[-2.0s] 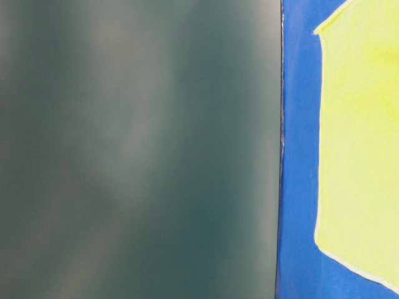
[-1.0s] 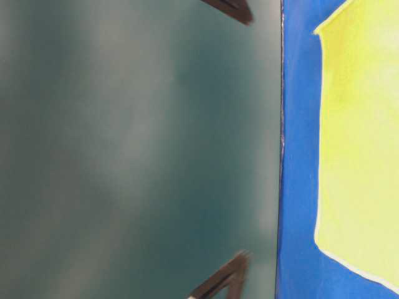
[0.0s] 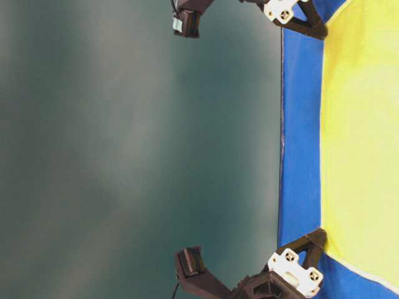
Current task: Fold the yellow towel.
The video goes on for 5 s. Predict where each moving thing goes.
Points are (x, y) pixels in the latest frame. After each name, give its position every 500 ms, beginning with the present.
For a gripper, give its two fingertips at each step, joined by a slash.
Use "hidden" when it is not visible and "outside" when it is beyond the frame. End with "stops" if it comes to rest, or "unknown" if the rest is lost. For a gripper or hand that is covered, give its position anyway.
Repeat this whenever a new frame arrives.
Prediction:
yellow towel: (362, 138) (358, 139) (345, 139) (355, 138) (377, 144) (385, 150) (385, 148) (386, 147) (387, 145) stops
left gripper: (321, 229)/(325, 232) (315, 232)/(319, 235) (287, 235)/(290, 237) (320, 248)/(325, 252) (370, 267)/(377, 273) outside (380, 280)/(392, 293) (364, 271)/(388, 286) (370, 265)/(393, 272) (377, 263)/(395, 266) (386, 269)/(394, 273)
right gripper: (323, 39)/(326, 35) (312, 40)/(316, 38) (280, 37)/(283, 34) (294, 22)/(298, 19) outside outside outside outside outside outside outside

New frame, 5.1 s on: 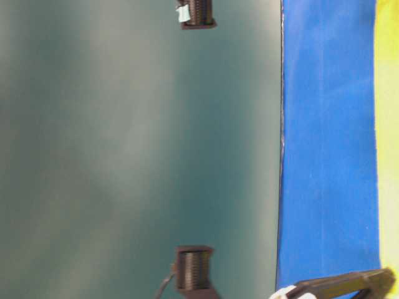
yellow towel: (388, 143) (325, 148) (312, 151) (281, 124) (291, 78) (302, 33) (325, 30) (353, 76) (354, 94) (353, 104) (357, 108)
left gripper: (388, 270)/(393, 275) (258, 276)/(263, 281) (233, 272)/(239, 278) (222, 156)/(230, 162) (229, 58)/(237, 63) (233, 2)/(241, 7) outside (395, 92)/(398, 99) (398, 136)/(398, 155) (377, 164)/(377, 205) (239, 229)/(244, 260)
right gripper: outside (254, 2)/(258, 1) (237, 9)/(241, 6) (196, 77)/(200, 74) (198, 85)/(201, 82) (199, 89)/(203, 86) outside (264, 117)/(268, 113) (269, 131)/(273, 127) (259, 131)/(264, 127) (201, 101)/(207, 96)

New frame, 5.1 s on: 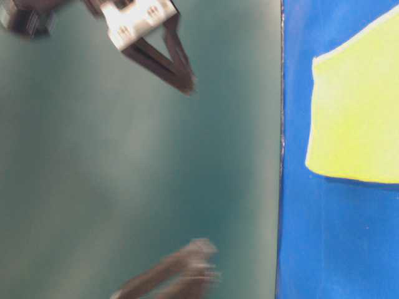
yellow towel: (358, 108) (358, 108) (358, 108) (358, 108) (359, 108) (354, 110) (344, 112) (334, 114) (338, 114) (361, 110) (372, 108)
left gripper: (208, 244)/(214, 272) (133, 271)/(141, 276) (161, 247)/(169, 251) (232, 188)/(238, 191) (302, 157)/(307, 160) (313, 156)/(317, 159) (292, 160)/(297, 163) (272, 163)/(276, 166) (288, 170)/(294, 174) (352, 176)/(359, 181) (393, 178)/(395, 185)
right gripper: (188, 94)/(194, 89) (149, 19)/(156, 17) (181, 20)/(186, 18) (253, 51)/(258, 48) (312, 73)/(316, 69) (312, 78)/(316, 75) (289, 79)/(292, 75) (265, 79)/(269, 76) (274, 65)/(278, 61) (326, 46)/(330, 42) (367, 43)/(373, 38)

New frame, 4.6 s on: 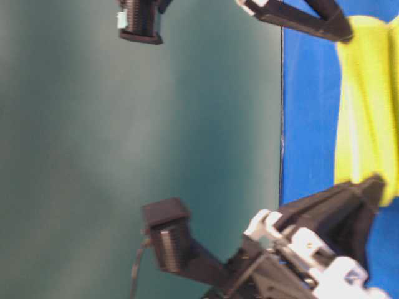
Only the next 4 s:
left gripper: (376, 177)/(383, 182) (398, 178)/(398, 186) (343, 184)/(368, 197) (233, 240)/(254, 260) outside outside outside outside outside
right gripper: (346, 42)/(351, 37) (373, 43)/(379, 39) (324, 38)/(340, 29) outside outside outside outside outside outside

